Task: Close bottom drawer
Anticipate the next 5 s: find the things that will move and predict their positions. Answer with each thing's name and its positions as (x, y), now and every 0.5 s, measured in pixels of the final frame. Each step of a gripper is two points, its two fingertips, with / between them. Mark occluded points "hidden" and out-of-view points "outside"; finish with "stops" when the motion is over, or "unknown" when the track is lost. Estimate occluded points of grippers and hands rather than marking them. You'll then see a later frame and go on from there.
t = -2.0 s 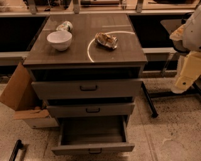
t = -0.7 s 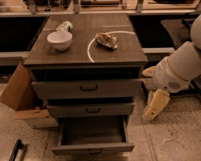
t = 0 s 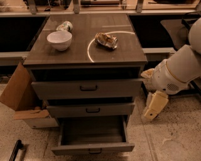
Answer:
robot gripper with yellow fingers: (142, 75)/(144, 121) (133, 88)/(135, 131) (124, 101)/(125, 142) (117, 112)/(118, 151) (115, 119)/(116, 156) (112, 125)/(115, 160) (109, 133)/(114, 160) (107, 140)/(112, 160) (106, 151)/(110, 160) (105, 156)/(109, 160) (107, 157)/(110, 160)

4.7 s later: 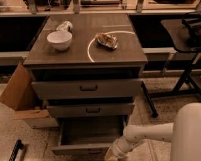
gray drawer with black handle: (93, 137) (93, 137) (93, 137) (93, 137) (93, 137) (93, 136) (93, 135) (93, 133) (93, 131) (93, 130) (93, 128)
robot gripper with yellow fingers: (105, 158)/(108, 160) (108, 157)/(110, 160) (110, 157)/(113, 159) (113, 156)/(115, 159) (114, 155)/(116, 158) (114, 153)/(116, 156) (114, 151)/(115, 153) (114, 148)/(116, 150) (115, 145)/(117, 147) (116, 142)/(118, 144) (117, 138)/(119, 141)

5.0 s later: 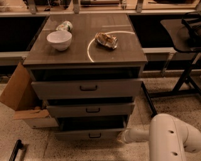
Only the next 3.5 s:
gray drawer with black handle: (93, 128) (93, 126) (93, 125) stops
robot gripper with yellow fingers: (117, 138)/(119, 141) (117, 134)/(118, 136) (117, 130)/(119, 133) (118, 127)/(120, 130) (119, 127)/(120, 130) (120, 131)/(122, 134) (124, 133)/(126, 136) (127, 135)/(128, 137)

